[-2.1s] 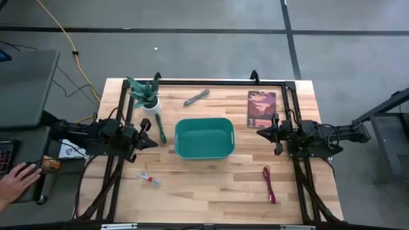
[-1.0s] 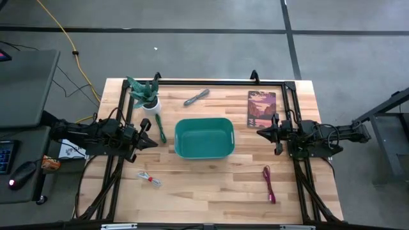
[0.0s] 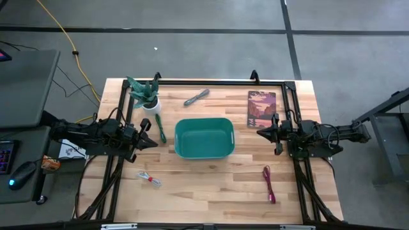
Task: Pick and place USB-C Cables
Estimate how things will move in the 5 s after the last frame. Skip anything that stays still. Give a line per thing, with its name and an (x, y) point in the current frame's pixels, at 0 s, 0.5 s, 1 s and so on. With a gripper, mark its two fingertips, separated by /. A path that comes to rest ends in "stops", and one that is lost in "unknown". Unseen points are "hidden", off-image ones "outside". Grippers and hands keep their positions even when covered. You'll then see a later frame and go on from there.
robot's left gripper: (157, 146)/(157, 146) (157, 146)/(157, 146) (157, 146)/(157, 146) (157, 146)/(157, 146) (157, 146)/(157, 146) (157, 146)/(157, 146) (157, 146)/(157, 146) (157, 146)/(157, 146) (157, 146)/(157, 146) (148, 124)/(148, 124) (160, 125)/(159, 127)

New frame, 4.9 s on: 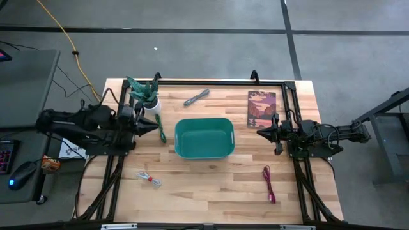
dark green coiled cable: (160, 128) (160, 128) (160, 128) (160, 128) (160, 128) (160, 128) (157, 133) (159, 139) (167, 122) (179, 118) (178, 124)
robot's left gripper: (159, 126)/(159, 127) (160, 115)/(158, 122) (157, 126)/(163, 128) (153, 129)/(162, 130) (156, 127)/(164, 125) (157, 131)/(164, 129) (156, 132)/(157, 132) (154, 146)/(154, 147) (166, 125)/(166, 125) (179, 122)/(179, 122) (179, 129)/(179, 129)

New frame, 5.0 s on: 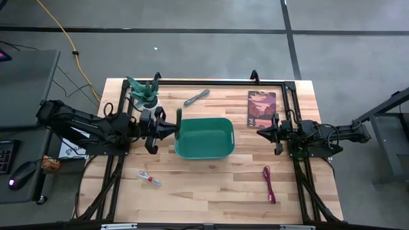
dark green coiled cable: (178, 124) (178, 124) (178, 124) (187, 128) (208, 133) (214, 135) (215, 134) (214, 135) (225, 137) (244, 128) (242, 129)
robot's left gripper: (179, 129)/(179, 129) (179, 129)/(179, 129) (179, 128)/(179, 128) (182, 130)/(181, 131) (209, 135)/(209, 135) (213, 138)/(213, 138) (213, 138)/(213, 138) (213, 137)/(213, 137) (204, 129)/(204, 135) (169, 112)/(168, 120) (161, 112)/(160, 120)
robot's right gripper: (257, 132)/(257, 132) (261, 126)/(261, 126) (266, 112)/(266, 112) (249, 118)/(249, 116) (224, 129)/(224, 122) (214, 132)/(214, 123) (209, 131)/(210, 124) (210, 130)/(210, 129) (219, 133)/(219, 133) (246, 118)/(246, 118) (239, 124)/(239, 124)

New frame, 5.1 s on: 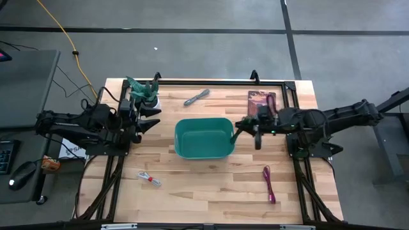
dark green coiled cable: (241, 130) (213, 136) (207, 145) (207, 148) stops
robot's left gripper: (161, 112)/(160, 120) (161, 111)/(160, 119) (161, 111)/(160, 119) (161, 111)/(160, 119) (161, 111)/(160, 119) (161, 111)/(160, 119) (161, 110)/(160, 118) (161, 110)/(160, 118) (161, 110)/(160, 118) (165, 127)/(162, 135) (153, 172)/(146, 180)
robot's right gripper: (235, 125)/(235, 125) (205, 132)/(205, 132) (203, 140)/(204, 139) (203, 141)/(204, 141) (201, 143)/(206, 141) (196, 141)/(202, 137) (225, 120)/(229, 113) (243, 124)/(246, 118) stops

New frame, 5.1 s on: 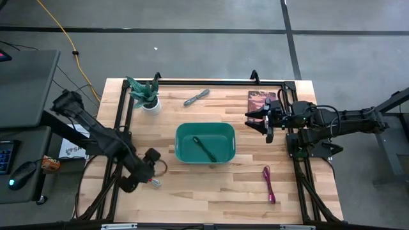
white cable with red tie: (150, 179) hidden hidden hidden hidden hidden (167, 116) (173, 116) (192, 123) (207, 130) (211, 131)
robot's left gripper: (152, 175)/(145, 182) (152, 178)/(147, 186) (152, 175)/(148, 183) (149, 179)/(149, 180) (156, 182)/(156, 182) (163, 110)/(163, 110) (170, 117)/(170, 117) (173, 116)/(173, 116) (197, 124)/(197, 124) (213, 131)/(213, 131) (214, 131)/(214, 131)
robot's right gripper: (245, 123)/(245, 115) (245, 123)/(245, 116) (245, 123)/(245, 116) (245, 123)/(245, 116) (245, 124)/(245, 116) (245, 123)/(245, 116) (245, 122)/(245, 115) (242, 123)/(242, 117) (216, 135)/(216, 129) (210, 140)/(210, 131) (210, 140)/(210, 130)

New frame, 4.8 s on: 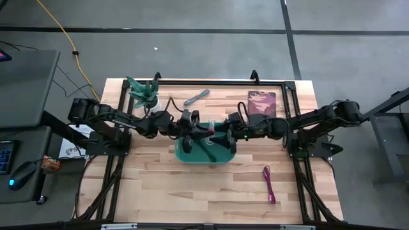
white cable with red tie: (211, 132) (212, 131) (212, 130) (214, 129) (224, 124) (224, 124) (217, 122) (197, 136) (199, 146) (200, 149) (200, 149)
robot's left gripper: (214, 132)/(214, 132) (216, 131)/(216, 131) (216, 130)/(215, 131) (216, 130)/(215, 134) (200, 125)/(198, 132) (170, 115)/(167, 123) (167, 111)/(164, 120) stops
robot's right gripper: (210, 139)/(210, 130) (210, 139)/(210, 129) (210, 135)/(210, 131) (210, 134)/(210, 133) (225, 127)/(225, 127) (222, 128)/(222, 128) (214, 127)/(214, 126) (207, 146)/(207, 145) (206, 148)/(206, 148) stops

